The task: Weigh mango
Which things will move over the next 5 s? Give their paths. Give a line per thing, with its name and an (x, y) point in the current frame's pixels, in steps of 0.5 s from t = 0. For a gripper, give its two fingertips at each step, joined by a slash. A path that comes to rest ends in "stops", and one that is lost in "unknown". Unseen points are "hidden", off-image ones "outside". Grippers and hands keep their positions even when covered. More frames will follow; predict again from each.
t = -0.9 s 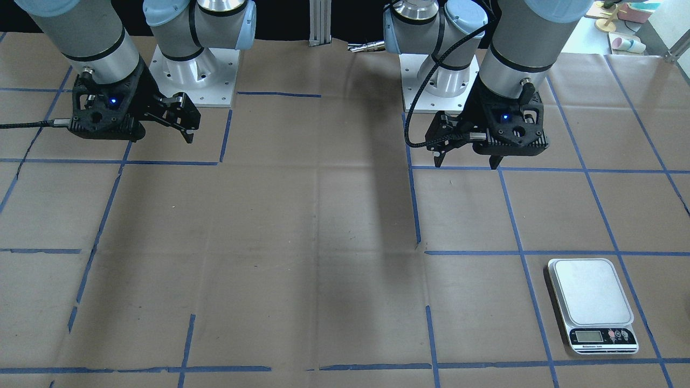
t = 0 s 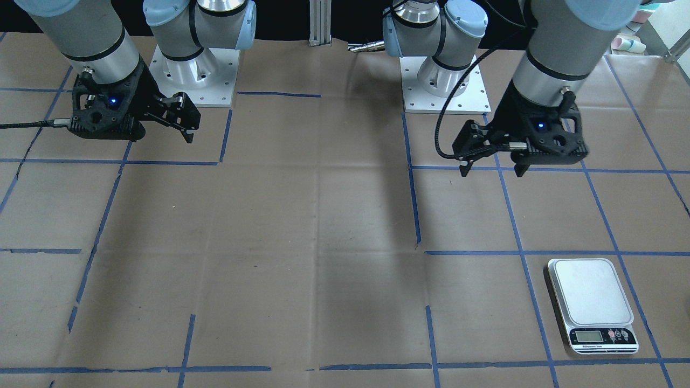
red-yellow mango: hidden hidden hidden hidden hidden hidden hidden hidden hidden (689, 302) (636, 296)
robot's left gripper: (515, 174)/(465, 173) (627, 205)/(579, 202) outside outside outside outside outside outside outside outside/(685, 310) (631, 299)/(604, 298)

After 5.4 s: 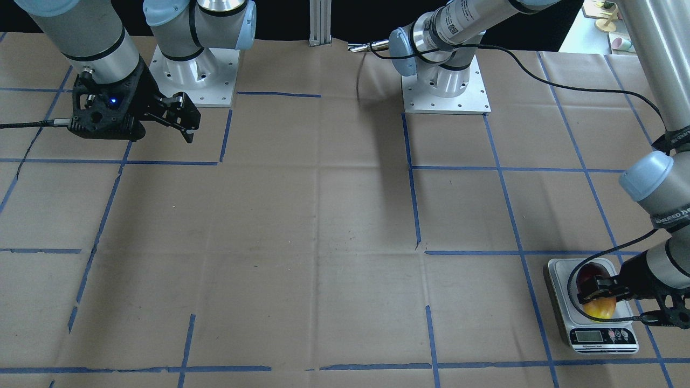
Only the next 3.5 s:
robot's left gripper: (607, 301)/(581, 300) (636, 293)/(595, 293) (646, 238)/(602, 243) (571, 179)/(526, 189) (511, 166)/(463, 173) (494, 167)/(446, 171) (486, 166)/(437, 168) (486, 166)/(436, 160)

